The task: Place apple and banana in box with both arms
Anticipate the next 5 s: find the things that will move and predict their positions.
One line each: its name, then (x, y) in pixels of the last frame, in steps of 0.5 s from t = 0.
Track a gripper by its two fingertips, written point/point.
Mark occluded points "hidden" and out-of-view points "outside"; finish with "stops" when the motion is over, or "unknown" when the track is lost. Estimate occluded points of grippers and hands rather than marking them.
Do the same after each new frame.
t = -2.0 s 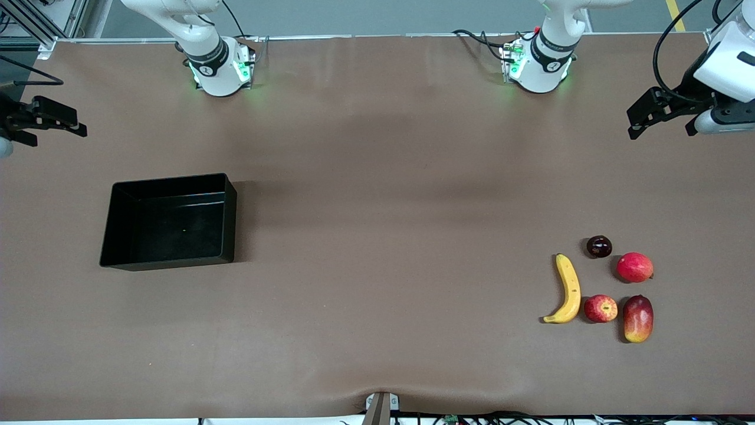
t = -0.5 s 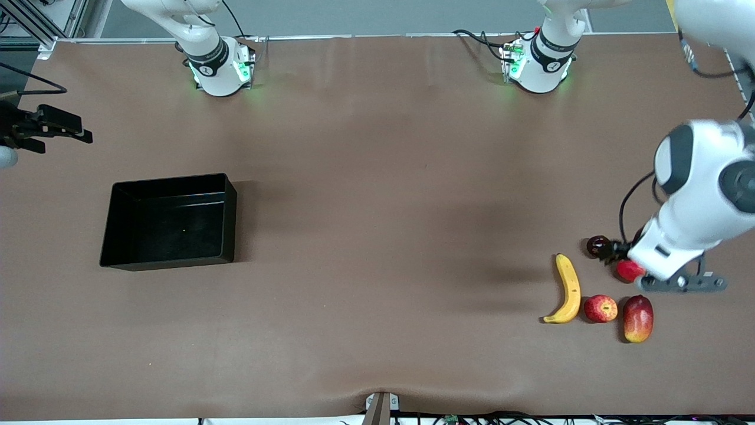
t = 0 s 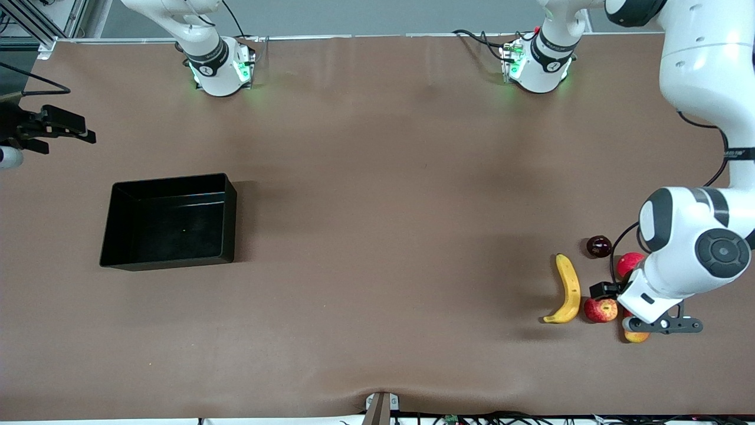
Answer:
black box: (170, 222) (170, 222) (170, 222) (170, 222) (170, 222) (170, 222) (170, 222) (172, 222) (177, 217) (186, 196) (223, 196)
red apple: (600, 309) (600, 309) (601, 309) (608, 309) (615, 309) (621, 309) (612, 303) (608, 298) (596, 290) (591, 288) (588, 288)
robot's left gripper: (597, 298)/(637, 298) (595, 313)/(631, 312) (592, 314)/(627, 311) (586, 313)/(612, 311) (596, 318)/(619, 316) (609, 313)/(635, 311) (594, 306)/(620, 304) (596, 303)/(623, 301) (581, 294)/(608, 292) (578, 294)/(603, 290) (575, 293)/(601, 290)
robot's right gripper: (50, 149)/(94, 139) (85, 166)/(125, 155) (83, 176)/(123, 168) (80, 188)/(118, 183) (74, 201)/(110, 199) (84, 218)/(118, 217) (94, 221)/(123, 221) (113, 221)/(117, 221) (117, 215)/(119, 215) (124, 197)/(126, 197) (158, 194)/(160, 194)

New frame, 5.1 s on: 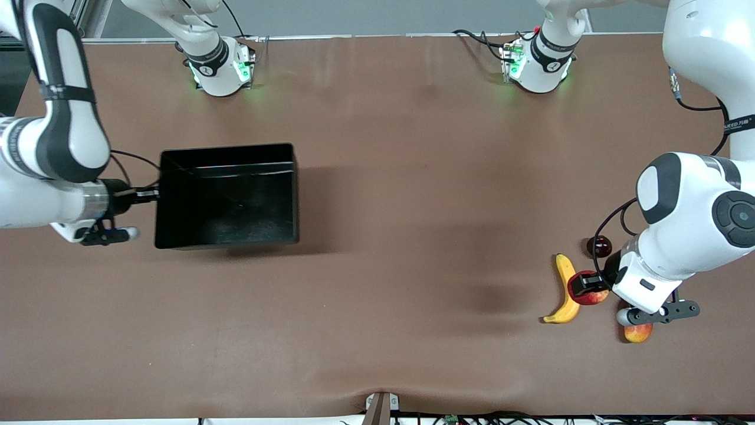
black box: (226, 196) (288, 210) (349, 221) (383, 226) (399, 231) stops
red apple: (587, 288) (584, 287) (567, 280) (533, 264) (493, 243) hidden hidden hidden (432, 229) stops
robot's left gripper: (575, 293)/(601, 289) (574, 293)/(600, 289) (551, 287)/(577, 283) (538, 272)/(564, 268) (489, 246)/(515, 244) (428, 232)/(452, 232) (417, 234)/(439, 234) (420, 230)/(443, 230) (432, 242)/(467, 241) (521, 270)/(558, 272) (546, 292)/(580, 295)
robot's right gripper: (164, 194)/(166, 194) (225, 199)/(227, 199) (293, 206)/(294, 206) (339, 211)/(341, 211) (344, 215)/(355, 218) (296, 208)/(328, 213) (233, 193)/(269, 202) (150, 172)/(192, 185) (104, 165)/(150, 168) (68, 168)/(112, 168) (51, 137)/(96, 136)

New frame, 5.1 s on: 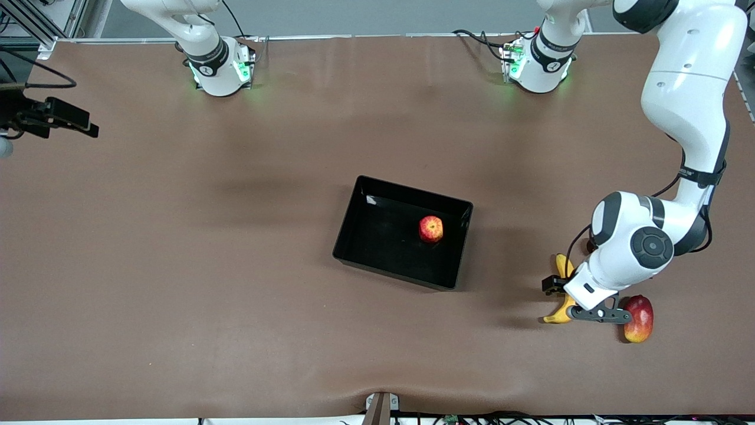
yellow banana: (566, 290) (565, 292) (557, 288) (512, 267) (441, 238) (383, 213) (382, 223) stops
robot's left gripper: (548, 293)/(581, 296) (555, 295)/(582, 296) (560, 296)/(573, 297) (523, 273)/(537, 276) (424, 230)/(437, 234) (386, 215)/(398, 219) (385, 227)/(396, 230) (383, 232)/(395, 235) (382, 236)/(416, 243) (469, 246)/(515, 248) (561, 230)/(614, 226)
robot's right gripper: (51, 134)/(96, 134) (26, 127)/(75, 127) (28, 119)/(77, 119) (30, 120)/(79, 121) (33, 121)/(82, 121) (32, 125)/(80, 126) (35, 126)/(83, 127) (39, 127)/(86, 128) stops

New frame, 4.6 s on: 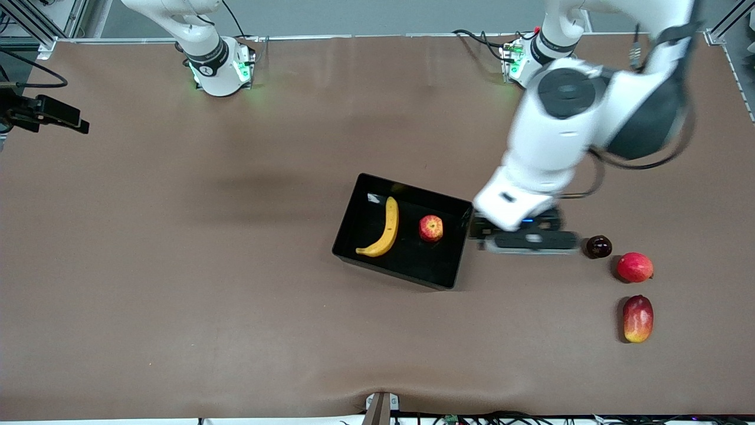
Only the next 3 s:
robot's left gripper: (483, 247)/(530, 248) (565, 225)/(618, 221) (596, 182)/(651, 182) (599, 153)/(651, 152) (598, 149)/(649, 149) (610, 147)/(661, 147) (615, 145)/(666, 145)

